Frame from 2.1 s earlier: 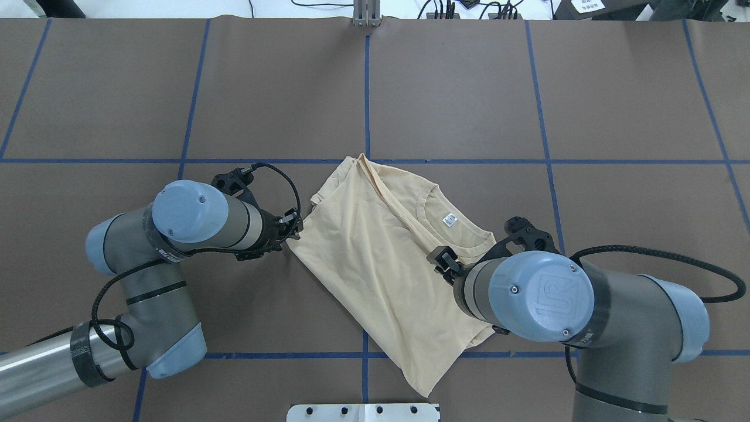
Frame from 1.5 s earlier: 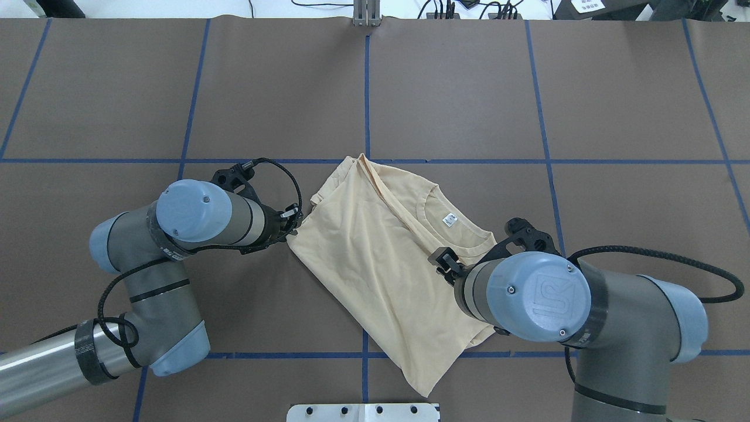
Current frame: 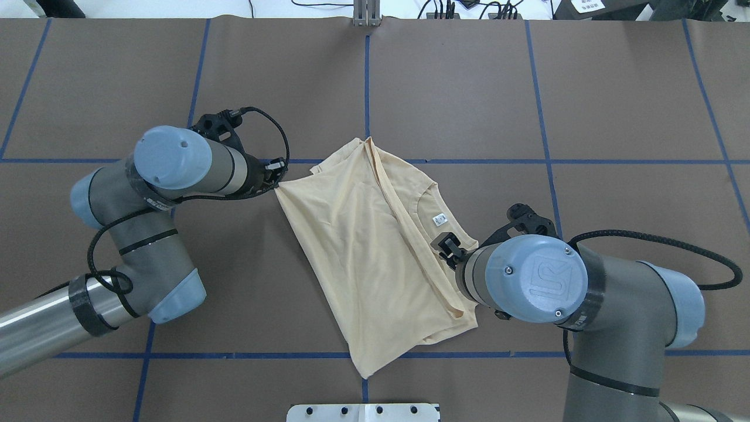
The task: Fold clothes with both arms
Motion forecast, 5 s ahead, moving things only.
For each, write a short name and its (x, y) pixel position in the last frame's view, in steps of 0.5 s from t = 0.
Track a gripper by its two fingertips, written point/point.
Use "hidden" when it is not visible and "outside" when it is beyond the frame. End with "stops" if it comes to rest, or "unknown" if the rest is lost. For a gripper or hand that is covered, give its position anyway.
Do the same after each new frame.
cream T-shirt: (376, 249) (353, 218) (349, 213) (349, 213) (349, 213) (349, 213) (349, 213) (349, 213) (349, 213) (357, 219) (359, 220)
robot's left gripper: (275, 182)/(276, 182) (293, 110)/(294, 110) (286, 102)/(308, 95) (232, 125)/(254, 121) (196, 140)/(219, 137) (190, 144)/(214, 140) stops
robot's right gripper: (445, 256)/(482, 295) (449, 243)/(486, 280) (418, 238)/(454, 273) (393, 281)/(438, 288) (373, 295)/(399, 283) (369, 295)/(381, 286) (370, 304)/(386, 291) (373, 309)/(391, 295) (388, 303)/(389, 303) (431, 310)/(432, 310) (424, 317)/(434, 313)

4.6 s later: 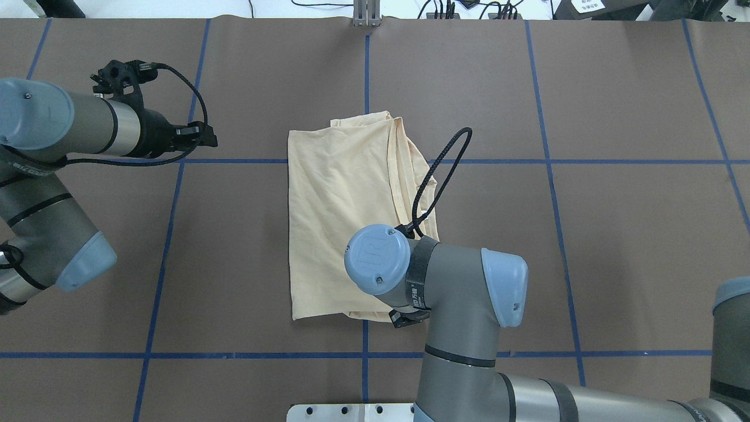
robot's left gripper: (191, 146)/(216, 141) (191, 146)/(216, 141) (191, 146)/(216, 142) (191, 146)/(216, 142) (192, 144)/(217, 139) (192, 144)/(217, 139) (192, 144)/(217, 139) (193, 143)/(218, 137) (230, 180)/(252, 166) (280, 269)/(297, 247) (278, 307)/(293, 283)
robot's right gripper: (434, 312)/(435, 312) (422, 316)/(435, 311) (406, 300)/(440, 303) (414, 283)/(439, 308) (417, 274)/(434, 302) (418, 272)/(434, 300) (419, 277)/(431, 298) (418, 285)/(419, 286) stops

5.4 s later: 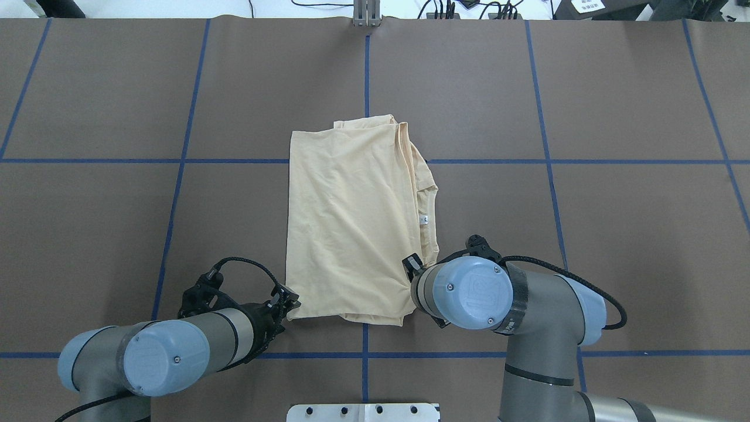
cream T-shirt: (359, 223) (360, 230) (361, 237) (363, 240) (364, 230) (365, 219) (361, 208) (358, 197) stops
robot's left gripper: (282, 324)/(297, 301) (289, 319)/(295, 310) (296, 310)/(297, 309) (290, 332)/(291, 331) (290, 307)/(291, 307) (292, 206)/(292, 205) (283, 163)/(283, 162) (271, 128)/(279, 118) (250, 103)/(265, 88) (201, 94)/(220, 86) (58, 82)/(80, 85)
robot's right gripper: (417, 290)/(418, 291) (418, 291)/(419, 292) (417, 292)/(418, 294) (425, 315)/(426, 317) (427, 276)/(427, 278) (413, 189)/(414, 191) (399, 167)/(400, 168) (399, 125)/(404, 136) (413, 67)/(433, 100) (469, 67)/(498, 96) (590, 62)/(631, 78)

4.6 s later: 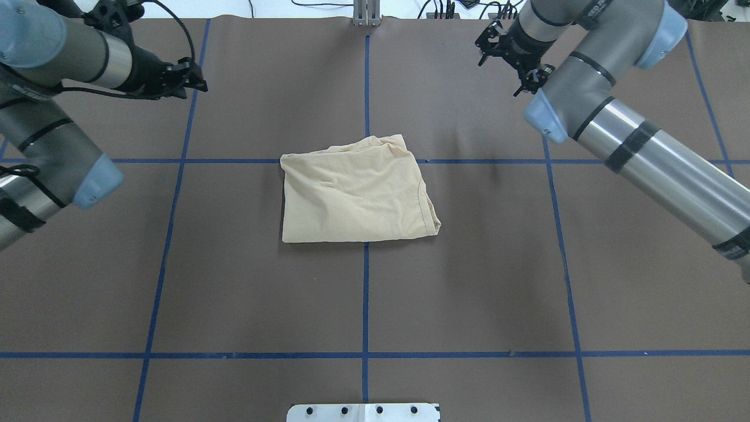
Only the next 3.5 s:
robot's left gripper: (188, 93)/(207, 87) (33, 80)/(55, 85) outside outside outside outside outside outside
robot's right gripper: (481, 66)/(512, 93) (610, 63)/(653, 78) (737, 101)/outside outside outside outside outside outside

